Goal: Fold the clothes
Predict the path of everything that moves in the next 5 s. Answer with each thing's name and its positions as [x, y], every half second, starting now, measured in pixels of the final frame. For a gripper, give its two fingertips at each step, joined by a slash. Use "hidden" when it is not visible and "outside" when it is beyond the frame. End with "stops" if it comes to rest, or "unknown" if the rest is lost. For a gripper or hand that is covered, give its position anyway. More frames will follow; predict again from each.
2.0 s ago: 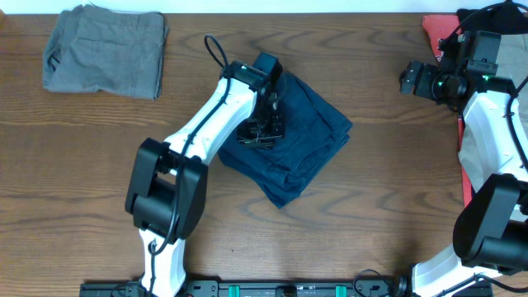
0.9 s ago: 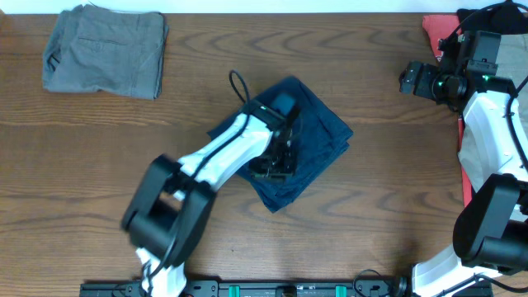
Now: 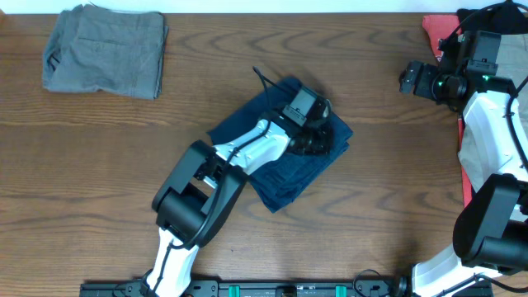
navy blue shorts: [282, 141] [282, 141] [282, 141] [283, 142] [283, 142] [283, 142] [283, 142] [283, 142] [296, 142] [324, 139] [335, 138]
left gripper: [311, 144]/[316, 145] [308, 148]/[313, 150] [279, 165]/[284, 167] [283, 173]/[288, 174] [300, 166]/[305, 167] [260, 140]/[274, 138] [195, 125]/[219, 117] [201, 132]/[219, 126] [221, 142]/[235, 137] [255, 155]/[267, 154] [271, 135]/[278, 145]

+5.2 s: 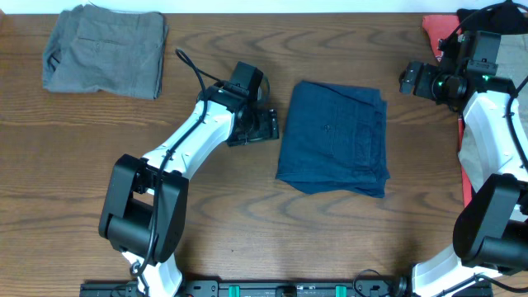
navy blue shorts: [335, 138] [335, 138] [341, 139] [333, 142] [281, 121] [223, 76] [192, 57] [172, 50] [155, 46] [149, 45] [146, 44]
left gripper: [272, 117]/[276, 134] [291, 111]/[295, 131] [298, 117]/[301, 134] [291, 121]/[293, 132] [245, 99]/[245, 106] [195, 63]/[195, 70] [174, 46]/[174, 52] [163, 35]/[163, 41] [153, 26]/[153, 33] [150, 25]/[150, 31] [149, 24]/[149, 31]

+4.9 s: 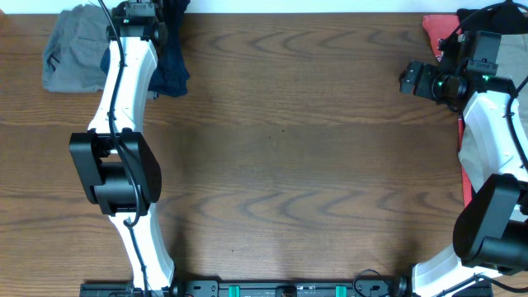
navy blue shorts: [148, 45] [138, 43] [132, 44] [125, 47] [118, 51] stops
left gripper: [150, 25]/[150, 31] [144, 21]/[144, 28] [136, 21]/[136, 28] [122, 22]/[122, 31] [107, 22]/[109, 34] [113, 33]/[128, 49] [119, 45]/[148, 64] [120, 73]/[163, 92] [116, 150]/[168, 165] [124, 172]/[176, 188] [131, 167]/[182, 183]

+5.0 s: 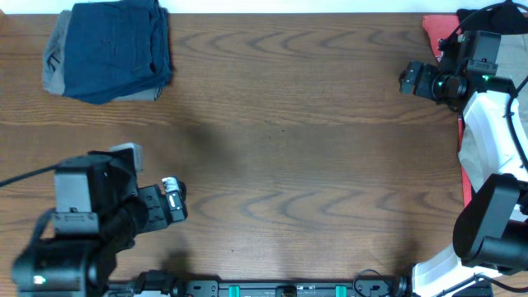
left gripper: [130, 167]/[182, 183] [142, 169]/[190, 177] [148, 172]/[193, 173] [146, 169]/[191, 167] [143, 167]/[188, 165] stops
right gripper: [401, 79]/[441, 45] [401, 79]/[441, 45] [401, 79]/[441, 45] [401, 79]/[441, 45] [401, 79]/[441, 45] [401, 79]/[441, 45] [401, 79]/[441, 45] [399, 77]/[440, 43] [398, 70]/[441, 36] [407, 49]/[464, 22] [417, 77]/[484, 67]

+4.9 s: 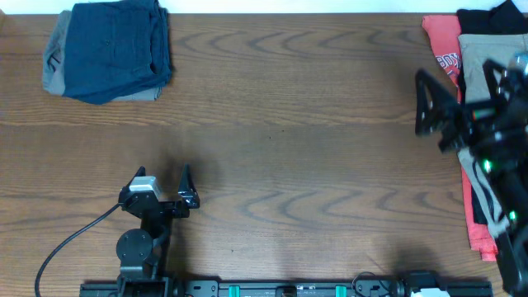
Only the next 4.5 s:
right gripper: [420, 71]/[488, 61] [396, 119]/[456, 107] [382, 150]/[435, 139] [380, 156]/[431, 148] [379, 162]/[428, 158] [379, 166]/[426, 163] stops

